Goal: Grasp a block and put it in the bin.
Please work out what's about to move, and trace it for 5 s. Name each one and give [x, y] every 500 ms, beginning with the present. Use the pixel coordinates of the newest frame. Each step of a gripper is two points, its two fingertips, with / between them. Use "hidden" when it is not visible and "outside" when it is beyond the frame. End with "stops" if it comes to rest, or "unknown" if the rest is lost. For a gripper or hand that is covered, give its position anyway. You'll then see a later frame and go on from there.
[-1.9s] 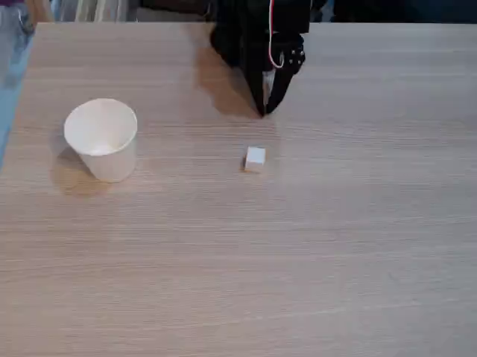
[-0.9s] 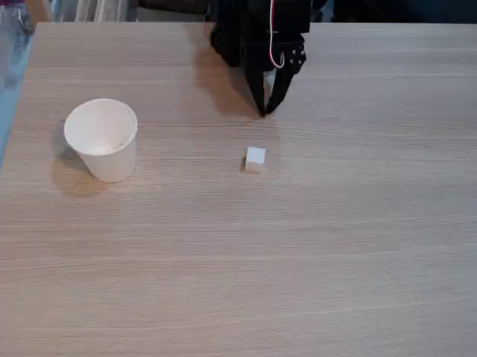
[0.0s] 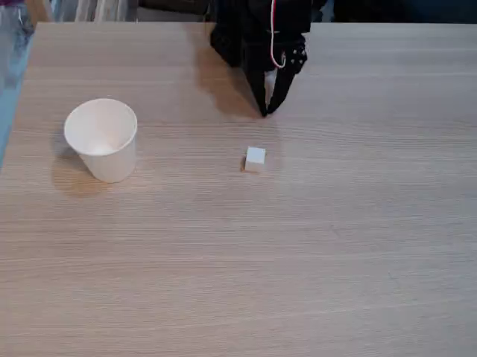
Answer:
gripper: [267, 114]/[267, 114] [269, 102]/[269, 102] [276, 108]/[276, 108] [265, 125]/[300, 127] [264, 130]/[300, 133] [261, 139]/[296, 144] [248, 140]/[281, 148] [249, 151]/[282, 159] [246, 155]/[279, 163] [242, 156]/[272, 165] [241, 156]/[269, 165]

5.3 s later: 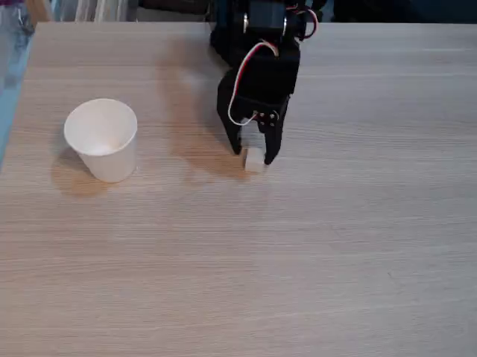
white cube: [255, 160] [250, 158] [250, 161] [232, 154] [194, 148] [144, 136] [105, 122] [98, 114] [96, 124] [105, 158] [105, 158]
gripper: [241, 157]/[266, 164] [244, 158]/[258, 162] [244, 160]/[257, 164] [240, 154]/[254, 156] [190, 149]/[205, 153] [139, 138]/[153, 145] [102, 119]/[114, 127] [99, 112]/[110, 120] [93, 113]/[107, 123] [94, 114]/[120, 133] [101, 112]/[105, 115]

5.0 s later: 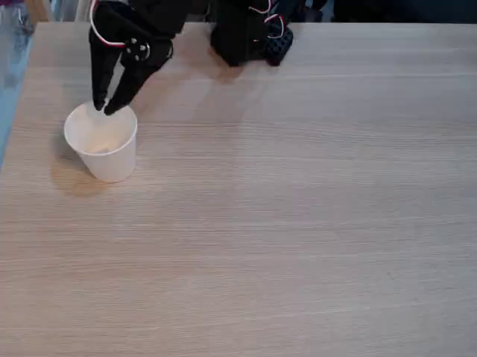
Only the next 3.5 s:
gripper: [101, 112]/[105, 115] [154, 121]/[154, 121] [238, 118]/[238, 118] [257, 116]/[257, 116] [256, 127]/[256, 127] [264, 127]/[264, 127] [259, 116]/[259, 116] [259, 115]/[259, 115]

